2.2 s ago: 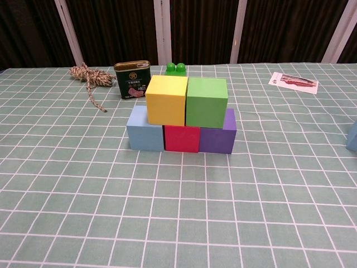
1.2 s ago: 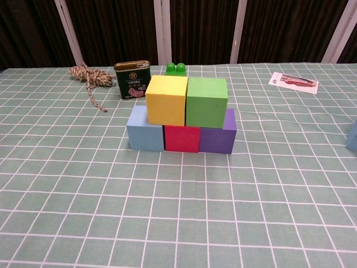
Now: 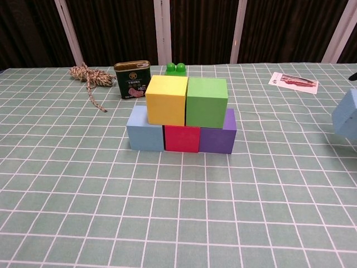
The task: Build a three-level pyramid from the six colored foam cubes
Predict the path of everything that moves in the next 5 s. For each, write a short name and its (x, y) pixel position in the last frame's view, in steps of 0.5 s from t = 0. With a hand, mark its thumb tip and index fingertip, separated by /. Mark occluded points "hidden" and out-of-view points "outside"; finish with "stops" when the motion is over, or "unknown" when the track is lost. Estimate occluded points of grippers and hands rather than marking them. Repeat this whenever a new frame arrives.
light blue foam cube: (354, 115) (331, 133) (318, 140) (314, 145) (314, 145) (314, 145) (314, 142) (314, 134) (318, 82) (300, 45) (267, 34)
five-fingered robot hand: (356, 123)/(349, 79) (338, 142)/(312, 96) (322, 149)/(298, 104) (321, 151)/(297, 107) (322, 152)/(302, 108) (319, 148)/(305, 106) (314, 148)/(303, 108) (313, 139)/(305, 100) (317, 87)/(311, 46) (297, 47)/(290, 7) (263, 34)/(263, 0)

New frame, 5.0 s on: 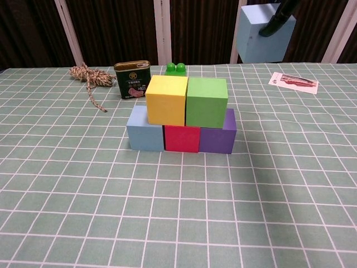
light blue foam cube: (265, 33) (236, 45) (218, 52) (203, 58) (199, 63) (191, 65) (188, 63) (188, 64) (191, 65) stops
five-fingered robot hand: (261, 33)/(261, 0) (229, 43)/(233, 10) (209, 49)/(217, 21) (193, 55)/(206, 29) (189, 61)/(203, 34) (180, 63)/(196, 36) (177, 61)/(193, 35) (177, 62)/(195, 36) (181, 64)/(198, 37) (180, 65)/(198, 38) (181, 67)/(199, 40)

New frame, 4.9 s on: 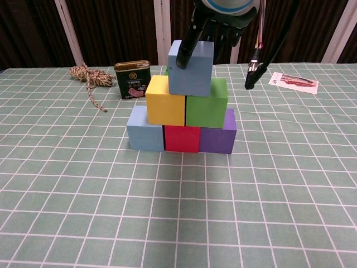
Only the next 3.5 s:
five-fingered robot hand: (181, 67)/(199, 40) (181, 68)/(199, 41) (178, 65)/(201, 40) (177, 64)/(200, 40) (171, 70)/(195, 41) (205, 59)/(208, 26) (261, 33)/(273, 0) (340, 61)/(341, 22)

